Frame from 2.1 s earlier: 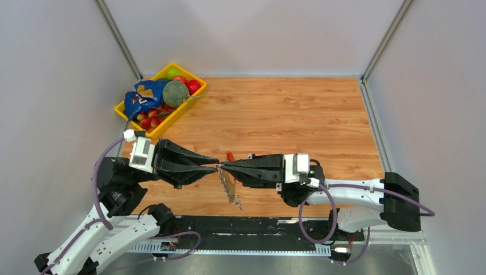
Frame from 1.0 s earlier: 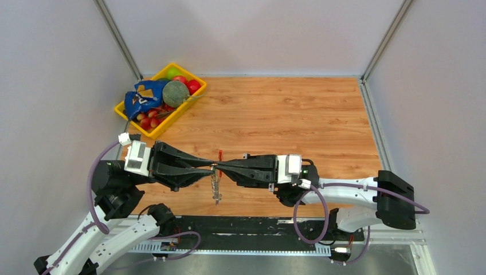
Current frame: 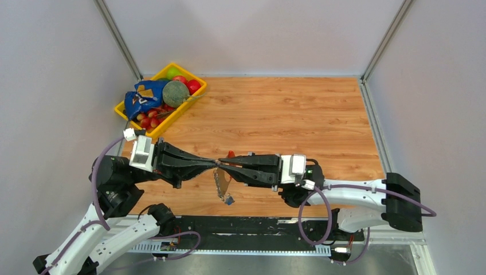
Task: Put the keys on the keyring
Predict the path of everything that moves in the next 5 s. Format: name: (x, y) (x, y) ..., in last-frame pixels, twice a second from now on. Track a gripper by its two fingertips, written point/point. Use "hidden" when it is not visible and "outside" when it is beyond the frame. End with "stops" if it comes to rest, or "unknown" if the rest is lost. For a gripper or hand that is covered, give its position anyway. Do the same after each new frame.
red-handled metal keyring with keys: (225, 177) (226, 176) (228, 180) (230, 187) (228, 188) (228, 185) (229, 186) (232, 184) stops
robot's left gripper: (217, 162)/(217, 162) (221, 162)/(221, 162) (225, 169)/(225, 169) (225, 177)/(225, 177) (224, 178)/(224, 178) (224, 178)/(224, 178) (225, 175)/(225, 175) stops
robot's right gripper: (220, 163)/(220, 158) (234, 162)/(239, 140) (238, 178)/(241, 158) (235, 181)/(237, 169) (228, 179)/(230, 170) (226, 176)/(226, 176) (228, 174)/(228, 174) (231, 173)/(231, 173) (231, 172)/(231, 172) (230, 171)/(230, 171) (227, 170)/(227, 169)

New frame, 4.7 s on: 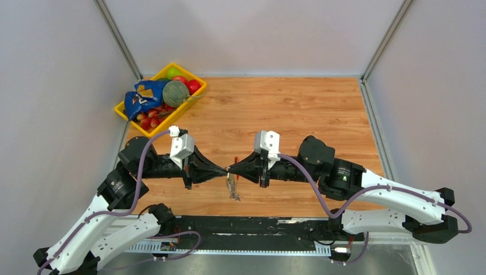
red-handled metal keyring with keys: (233, 179) (232, 185) (235, 179) (233, 176) (226, 164) (249, 176) (253, 186) (243, 198) (234, 219) (218, 215) (217, 216)
robot's left gripper: (227, 172)/(227, 172) (226, 172)/(226, 172) (226, 171)/(226, 171) (224, 170)/(224, 170) (221, 165)/(222, 175) (217, 160)/(219, 175) (219, 162)/(219, 179) (222, 167)/(219, 188) (222, 174)/(215, 198) (221, 182)/(210, 207) (217, 195)/(208, 212)
robot's right gripper: (228, 169)/(228, 169) (226, 167)/(227, 166) (227, 163)/(227, 163) (219, 160)/(219, 160) (228, 154)/(229, 154) (243, 157)/(243, 157) (248, 164)/(248, 164) (242, 187)/(242, 187) (228, 207)/(228, 207) (213, 211)/(213, 211) (210, 202)/(210, 202)

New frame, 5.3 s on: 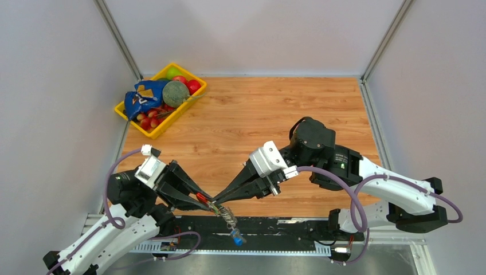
red-handled metal keyring with keys: (222, 214) (228, 198) (243, 161) (229, 154) (227, 155) (262, 152) (266, 154) (258, 158) (255, 157) stops
robot's left gripper: (215, 201)/(211, 207) (223, 195)/(223, 195) (240, 158)/(240, 158) (236, 144)/(236, 144) (231, 148)/(231, 148) (261, 146)/(261, 146) (271, 147)/(271, 147) (257, 149)/(259, 149) (245, 145)/(254, 146) (228, 126)/(243, 128) (208, 123)/(228, 129)
robot's right gripper: (214, 200)/(214, 200) (236, 195)/(234, 191) (254, 164)/(260, 150) (255, 154)/(265, 143) (257, 156)/(267, 146) (263, 159)/(272, 150) (262, 161)/(272, 151) (260, 163)/(271, 153) (254, 167)/(272, 150) (250, 166)/(270, 149) (253, 150)/(278, 140)

